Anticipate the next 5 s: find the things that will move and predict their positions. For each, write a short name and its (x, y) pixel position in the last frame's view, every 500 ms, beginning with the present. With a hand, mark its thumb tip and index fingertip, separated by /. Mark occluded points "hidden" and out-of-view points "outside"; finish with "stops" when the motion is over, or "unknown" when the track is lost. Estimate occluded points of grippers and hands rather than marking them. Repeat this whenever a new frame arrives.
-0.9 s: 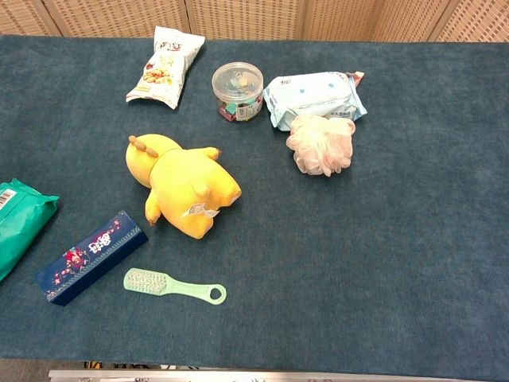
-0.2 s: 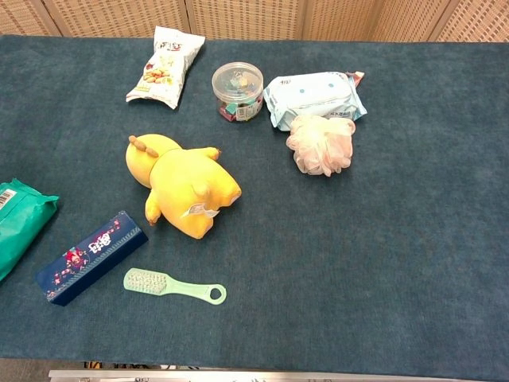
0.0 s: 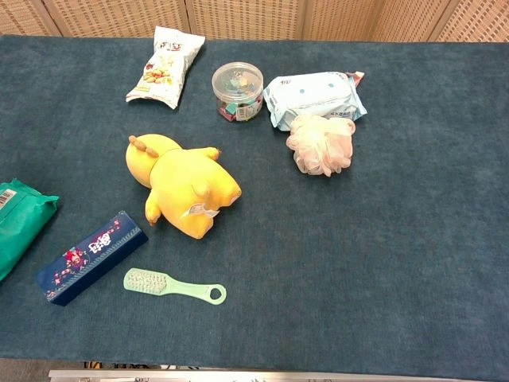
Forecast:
five-fingered robot hand: outside (53, 196)/(75, 95) (131, 214)/(168, 127) (164, 241)/(204, 161) (179, 253)/(219, 172) (190, 262)/(229, 181) (184, 252)/(218, 173) (181, 245)/(215, 163) (183, 252)/(217, 170) (187, 269)/(225, 184) (191, 285)/(234, 196)

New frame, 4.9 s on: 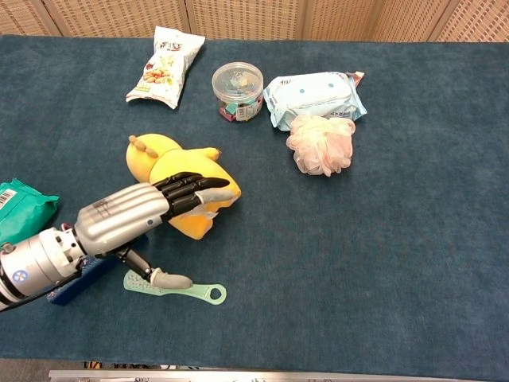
five-fingered robot hand: (191, 283)/(233, 195) (193, 294)/(239, 201) (200, 271)/(239, 182) (210, 254)/(242, 169) (222, 264)/(254, 180) (227, 269)/(261, 182) (225, 267)/(257, 184) (226, 275)/(262, 187) (194, 217)/(216, 129) (97, 169)/(100, 75) outside

